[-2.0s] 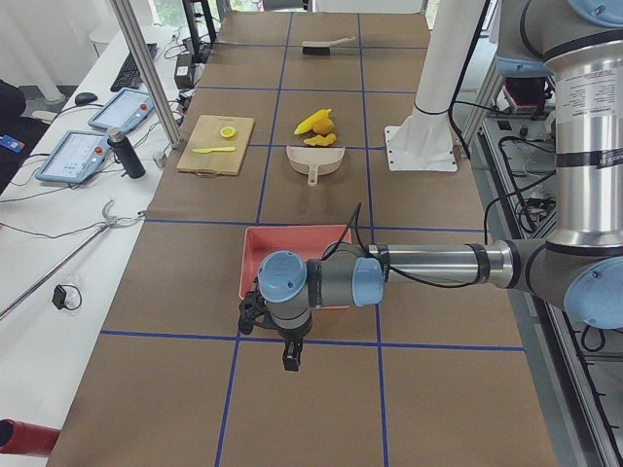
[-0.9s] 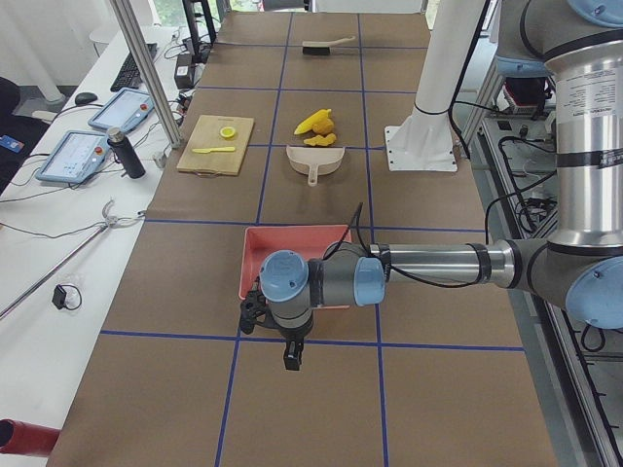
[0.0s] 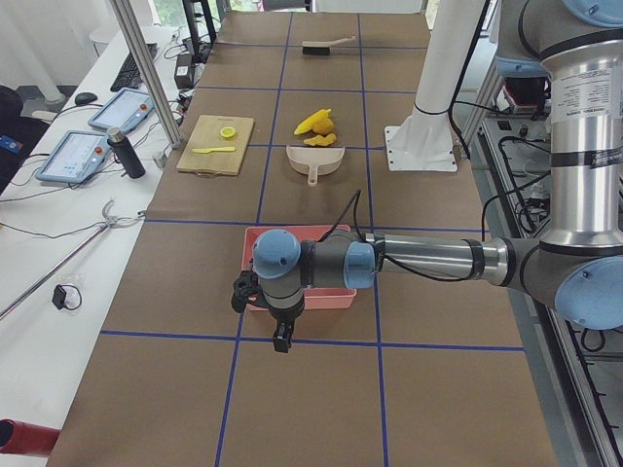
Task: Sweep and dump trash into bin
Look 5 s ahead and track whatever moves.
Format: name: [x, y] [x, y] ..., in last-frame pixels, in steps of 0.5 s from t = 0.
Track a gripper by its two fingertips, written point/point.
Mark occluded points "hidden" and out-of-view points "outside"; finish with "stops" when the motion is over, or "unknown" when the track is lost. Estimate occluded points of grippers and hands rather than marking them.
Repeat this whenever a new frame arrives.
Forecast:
beige hand brush with black bristles: [322, 47] [322, 47] [322, 47] [322, 47] [322, 47] [322, 47] [322, 47] [322, 47] [322, 47] [323, 50] [323, 59]
robot's left gripper: [286, 343]/[295, 309] [260, 286]/[277, 259] [252, 203]/[275, 188] [268, 166]/[293, 158] [278, 137]/[304, 132] [283, 129]/[309, 129] [285, 146]/[310, 146] [291, 159]/[314, 158] [297, 165]/[321, 164] [301, 169]/[325, 168] [306, 171]/[329, 170]
robot's right gripper: [309, 9]/[311, 1] [316, 11]/[318, 3] [321, 12]/[323, 4] [331, 23]/[333, 16] [341, 32]/[343, 26] [346, 37]/[346, 29] [345, 41]/[346, 32] [348, 45]/[347, 37] stops

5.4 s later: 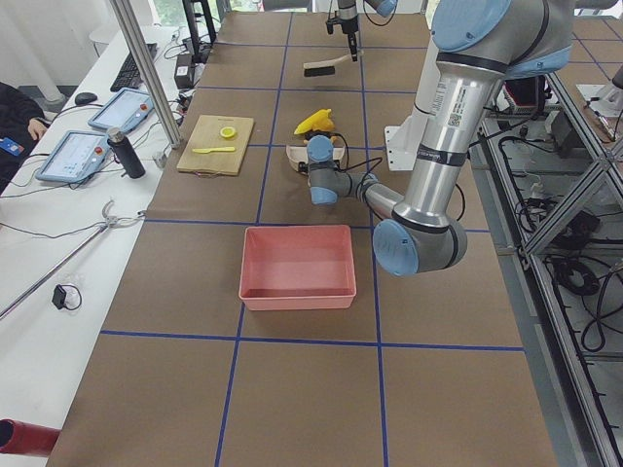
beige hand brush with black bristles: [324, 67] [324, 81] [324, 94] [324, 102] [323, 110] [324, 117] [327, 120] [328, 124] [328, 128] [325, 128] [322, 127]
yellow toy corn cob: [311, 122] [311, 122] [311, 122] [309, 124] [307, 126] [306, 129] [307, 136] [306, 139] [306, 140] [305, 134] [305, 127]
brown toy potato: [323, 126] [323, 126] [323, 127] [325, 129] [327, 131] [329, 133] [332, 140] [333, 143] stops
robot's right gripper: [355, 61]/[355, 58] [357, 78]/[357, 75] [357, 86]/[356, 82] [354, 94]/[354, 90] [354, 103]/[353, 99] [357, 112]/[356, 108] [362, 115]/[361, 112] [363, 123]/[363, 120] [363, 127]/[363, 124] stops

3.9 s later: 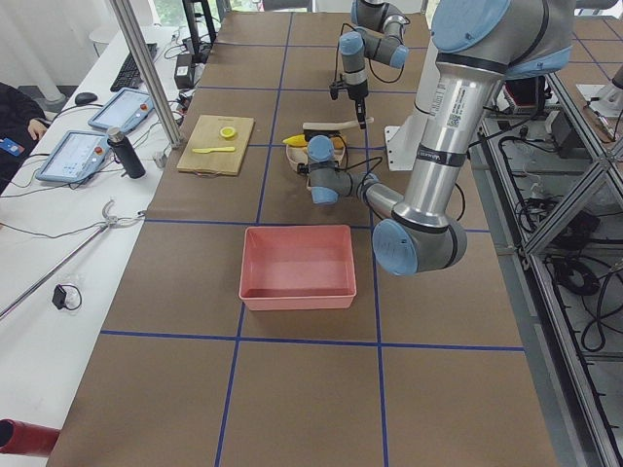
beige hand brush with black bristles: [328, 128] [325, 128] [323, 127] [320, 126] [314, 115] [308, 103] [305, 98] [308, 106] [312, 114] [314, 118] [315, 122]
yellow toy corn cob: [306, 141] [305, 135] [305, 128] [305, 122] [305, 121] [305, 119] [306, 121] [306, 128] [306, 134] [306, 138] [305, 141]
robot's right gripper: [363, 127]/[363, 124] [363, 129]/[363, 126] [361, 130]/[362, 127] [354, 122]/[356, 120] [337, 104]/[338, 101] [335, 86]/[335, 82] [337, 94]/[336, 91] [344, 104]/[342, 101] [347, 108]/[345, 104] [348, 110]/[346, 106] [349, 117]/[348, 114]

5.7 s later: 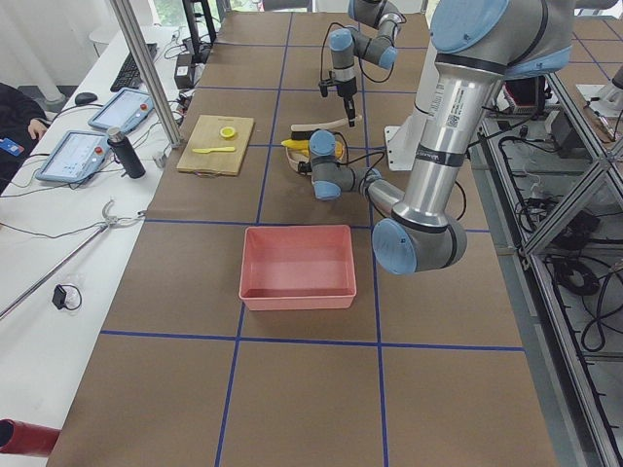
beige hand brush with black bristles: [315, 129] [317, 133] [319, 137] [317, 135] [314, 133] [312, 118] [296, 92] [292, 72] [293, 54] [296, 45] [302, 43]
robot's right gripper: [351, 125]/[350, 122] [355, 132]/[354, 129] [356, 132]/[355, 129] [354, 136]/[353, 133] [353, 128]/[352, 125] [351, 111]/[350, 109] [331, 88]/[331, 86] [318, 63]/[318, 60] [322, 48]/[322, 45] [326, 42]/[326, 39] [332, 41]/[332, 38]

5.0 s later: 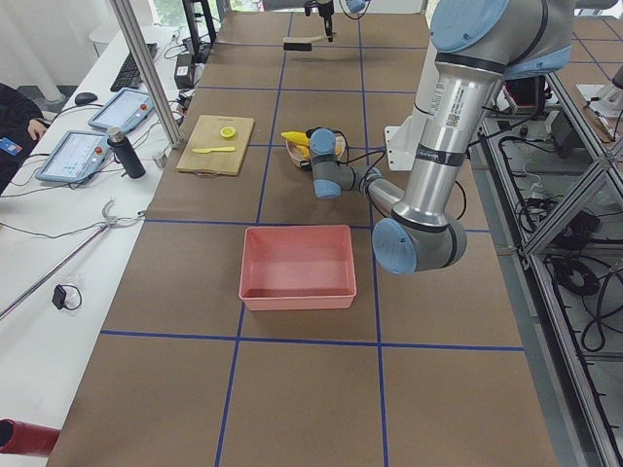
beige hand brush with black bristles: [302, 43] [309, 44] [311, 45] [313, 47] stops
beige dustpan: [314, 152] [314, 145] [306, 163] [297, 183] [291, 207] [294, 243] [293, 267] [281, 263] [267, 254] [261, 247] [255, 240]
yellow toy corn cob: [305, 139] [304, 131] [298, 147] [292, 165] [288, 186] [291, 219] [290, 242] [281, 239] [276, 234] [281, 241] [286, 248]
brown toy potato: [331, 146] [330, 139] [326, 156] [321, 175] [318, 197] [322, 230] [321, 255] [309, 260] hidden hidden [272, 273]
tan toy ginger root: [311, 151] [310, 145] [303, 162] [295, 181] [290, 204] [292, 239] [290, 262] [276, 255] [270, 251] [265, 258] [260, 264]
robot's left gripper: [318, 170]/[318, 170] [318, 164]/[319, 164] [313, 166]/[313, 166] [301, 191]/[301, 191] [315, 222]/[315, 222] [324, 266]/[324, 266] [313, 287]/[313, 287] [294, 284]/[294, 285] [271, 276]/[271, 277] [262, 270]/[262, 270] [259, 266]/[260, 266]
robot's right gripper: [332, 41]/[332, 38] [338, 41]/[339, 39] [341, 42]/[341, 39] [342, 43]/[342, 41] [342, 44]/[342, 42] [342, 46]/[342, 41] [335, 42]/[336, 35] [328, 25]/[330, 18] [321, 15]/[323, 8] [320, 13]/[321, 4] [318, 13]/[319, 3]

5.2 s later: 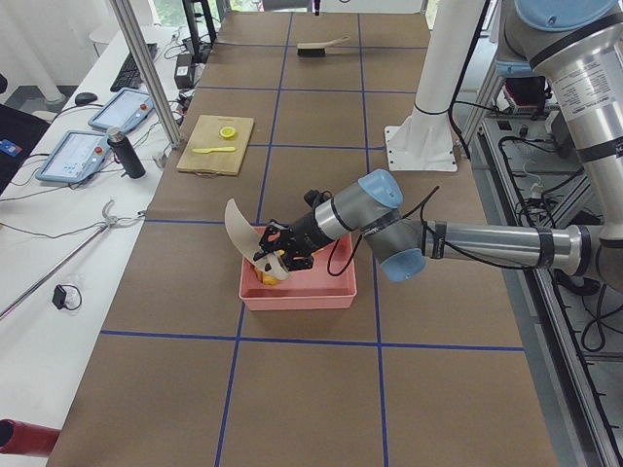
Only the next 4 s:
beige dustpan: [253, 238] [265, 223] [272, 198] [286, 180] [305, 170] [307, 163] stops
robot's left gripper: [259, 264]/[260, 264] [272, 252]/[272, 253] [285, 221]/[285, 221] [294, 192]/[294, 192] [311, 184]/[311, 184] [310, 176]/[310, 176] [305, 173]/[306, 173] stops
robot's right gripper: [318, 14]/[319, 4] [316, 15]/[317, 5] [310, 14]/[310, 4] [303, 18]/[304, 8] [299, 20]/[300, 10] stops

